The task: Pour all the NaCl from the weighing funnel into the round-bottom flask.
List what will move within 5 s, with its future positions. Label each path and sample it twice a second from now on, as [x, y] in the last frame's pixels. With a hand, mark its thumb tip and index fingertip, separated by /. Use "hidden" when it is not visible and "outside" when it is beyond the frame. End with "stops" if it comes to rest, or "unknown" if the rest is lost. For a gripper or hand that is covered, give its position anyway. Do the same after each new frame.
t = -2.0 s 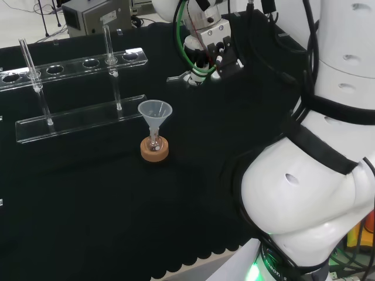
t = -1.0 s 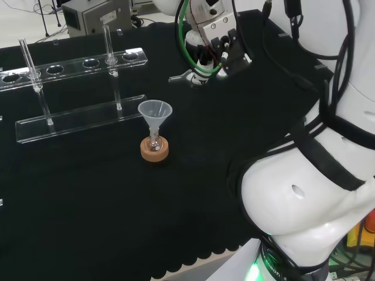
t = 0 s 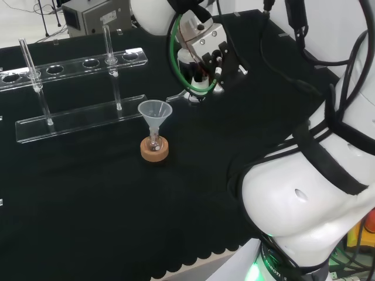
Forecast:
glass weighing funnel: [183, 95] [179, 97] [176, 97] [174, 98] [173, 98] [173, 97] [172, 98] stops
white NaCl powder: [187, 95] [183, 97] [180, 97] hidden hidden hidden [160, 110] [156, 139] [154, 147] stops
white robot hand: [193, 100]/[190, 91] [189, 101]/[185, 92] [185, 102]/[182, 93] [183, 101]/[180, 92] [182, 101]/[179, 92] stops

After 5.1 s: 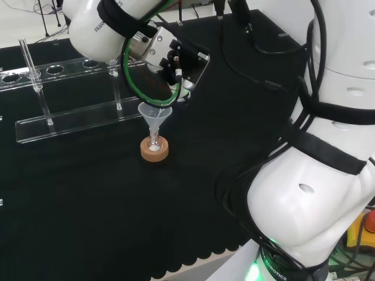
glass weighing funnel: [171, 100] [169, 100] [168, 99] [167, 99] [166, 99] [165, 99] [164, 100] [163, 100] [162, 100] [163, 99] [164, 97]
white robot hand: [180, 100]/[176, 92] [178, 100]/[175, 91] [176, 98]/[173, 90] [175, 98]/[172, 90] [173, 98]/[171, 90] [172, 98]/[169, 90] [171, 98]/[168, 90] [169, 98]/[166, 90] [167, 98]/[165, 90] [169, 97]/[166, 89] [170, 96]/[168, 87]

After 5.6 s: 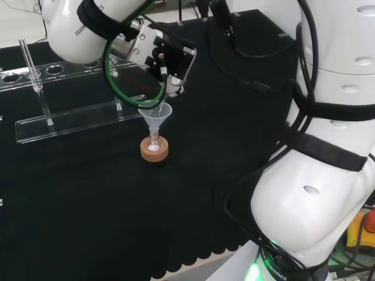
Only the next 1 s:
glass weighing funnel: [166, 95] [170, 91] [174, 87]
white robot hand: [173, 94]/[170, 86] [178, 91]/[174, 83] [182, 88]/[179, 80]

